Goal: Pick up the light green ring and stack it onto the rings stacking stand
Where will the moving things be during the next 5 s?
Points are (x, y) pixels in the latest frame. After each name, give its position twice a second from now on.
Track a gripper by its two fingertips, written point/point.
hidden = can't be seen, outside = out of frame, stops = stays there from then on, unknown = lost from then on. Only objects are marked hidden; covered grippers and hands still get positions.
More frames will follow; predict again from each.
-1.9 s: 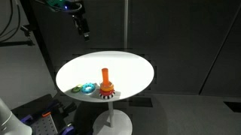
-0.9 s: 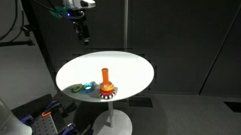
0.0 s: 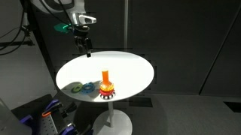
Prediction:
light green ring: (77, 89) (77, 89) (77, 89) (77, 89) (77, 89) (77, 89) (77, 89) (78, 88) (80, 86) (82, 83) (84, 80)
gripper: (89, 57)/(82, 54) (87, 61)/(80, 58) (85, 72)/(78, 68) (82, 81)/(75, 77) (84, 85)/(75, 82) (86, 87)/(77, 84) (85, 89)/(78, 87) (84, 89)/(80, 88) (83, 89)/(81, 88) (83, 88)/(82, 87) (87, 82)/(85, 81)

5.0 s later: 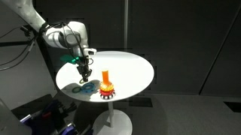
light green ring: (84, 80) (86, 74) (90, 69) (95, 67) (99, 69) (101, 70) (103, 70) (105, 70) (104, 71) stops
gripper: (87, 82)/(85, 81) (90, 75)/(88, 74) (94, 69)/(92, 69) (97, 68)/(96, 67) (101, 71)/(100, 70) (106, 70)/(105, 69) (107, 70)/(106, 69) (108, 72)/(106, 71) (107, 73)/(106, 72) (105, 74)/(105, 72) (105, 75)/(104, 73)

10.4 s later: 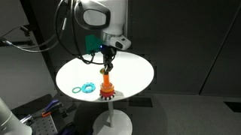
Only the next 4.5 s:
light green ring: (104, 71) (104, 72) (104, 72) (104, 72) (104, 72) (105, 71) (105, 74) (107, 83) stops
gripper: (106, 74)/(105, 72) (106, 75)/(105, 71) (107, 77)/(104, 68) (107, 77)/(104, 67) (109, 77)/(105, 67) (112, 77)/(108, 67) (113, 78)/(108, 69) (113, 79)/(109, 69) (109, 77)/(105, 68) (107, 75)/(103, 66)

